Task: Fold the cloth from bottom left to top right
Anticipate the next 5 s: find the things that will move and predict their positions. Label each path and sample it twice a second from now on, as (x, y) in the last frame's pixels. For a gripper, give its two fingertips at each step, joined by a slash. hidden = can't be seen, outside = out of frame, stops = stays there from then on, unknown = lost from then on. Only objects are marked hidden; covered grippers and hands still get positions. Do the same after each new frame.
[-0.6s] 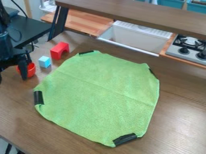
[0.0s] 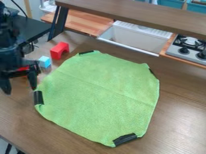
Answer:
green cloth with black taped corners: (99, 96) (99, 96) (99, 96) (99, 96) (97, 97) (105, 97) (109, 96) (114, 93) (119, 91) (123, 90) (126, 89)
black robot gripper: (8, 95)/(34, 90) (16, 99)/(41, 95) (24, 103)/(48, 99) (32, 103)/(48, 101) (38, 99)/(43, 98) (65, 81)/(70, 80) (99, 77)/(104, 76) (119, 74)/(123, 73) (131, 74)/(137, 73) (140, 75)/(148, 73) (143, 75)/(156, 74)

